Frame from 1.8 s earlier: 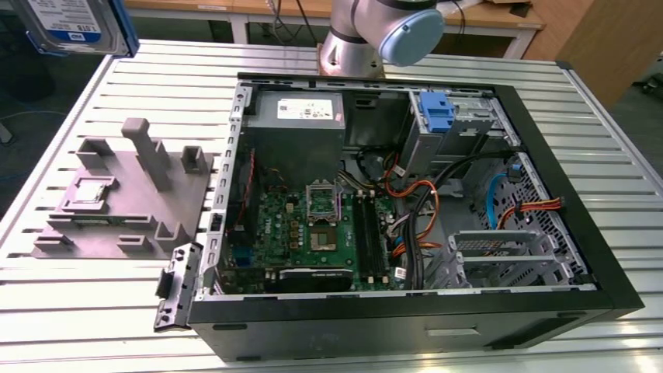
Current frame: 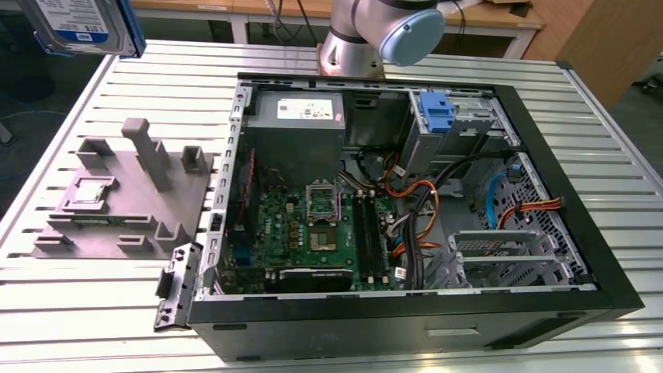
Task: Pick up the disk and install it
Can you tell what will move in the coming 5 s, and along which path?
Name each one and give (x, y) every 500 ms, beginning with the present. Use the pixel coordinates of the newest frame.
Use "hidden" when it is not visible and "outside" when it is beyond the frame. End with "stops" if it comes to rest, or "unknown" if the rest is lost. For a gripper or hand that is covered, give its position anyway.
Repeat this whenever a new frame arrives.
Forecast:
hard disk in blue caddy: (80, 21) (81, 21) (83, 21) (84, 21) (86, 21) (88, 22) (89, 22) (90, 22) stops

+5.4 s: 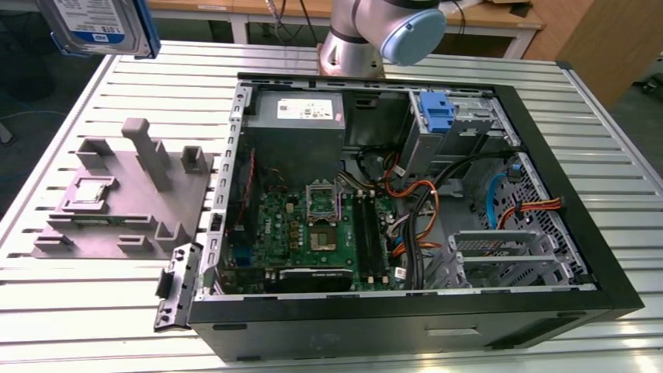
hard disk in blue caddy: (96, 22) (98, 22) (99, 22) (100, 22) (102, 22) (103, 22) (105, 22) (106, 22) stops

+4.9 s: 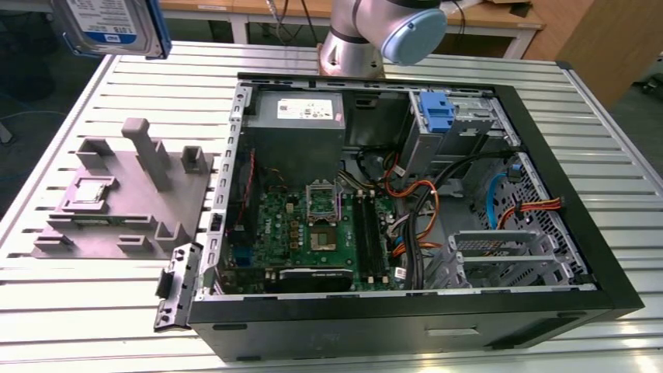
hard disk in blue caddy: (111, 23) (112, 23) (114, 23) (115, 23) (117, 23) (118, 23) (120, 23) (121, 23) stops

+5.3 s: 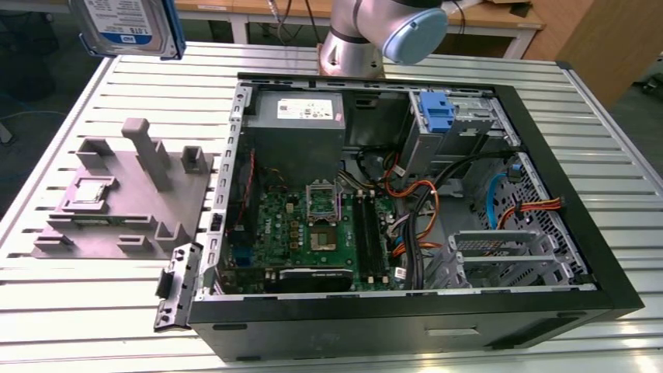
hard disk in blue caddy: (126, 23) (128, 23) (130, 23) (131, 24) (133, 24) (135, 24) (136, 24) (138, 24) stops

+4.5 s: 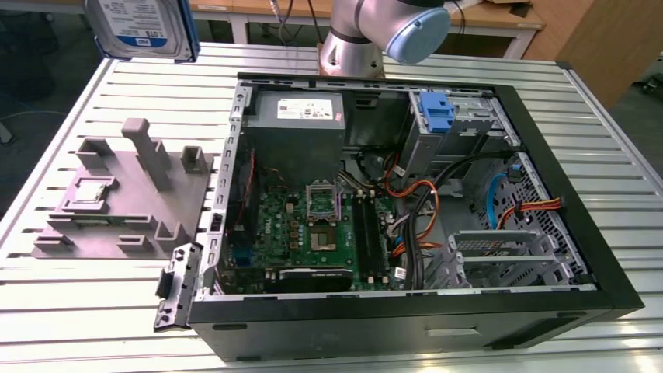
hard disk in blue caddy: (141, 24) (142, 24) (144, 24) (145, 24) (147, 24) (148, 24) (150, 24) (151, 24) stops

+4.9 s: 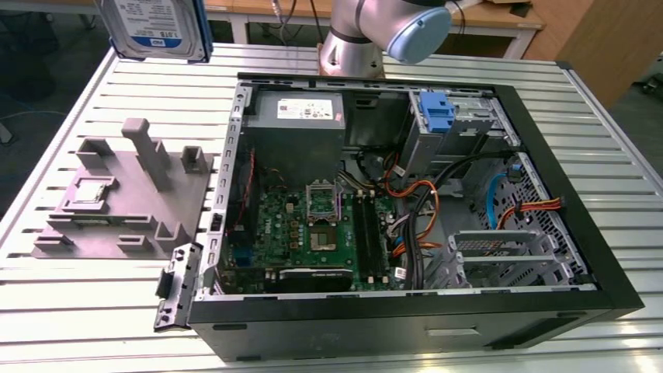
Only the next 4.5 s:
hard disk in blue caddy: (155, 24) (157, 24) (158, 24) (159, 25) (161, 25) (163, 25) (164, 25) stops

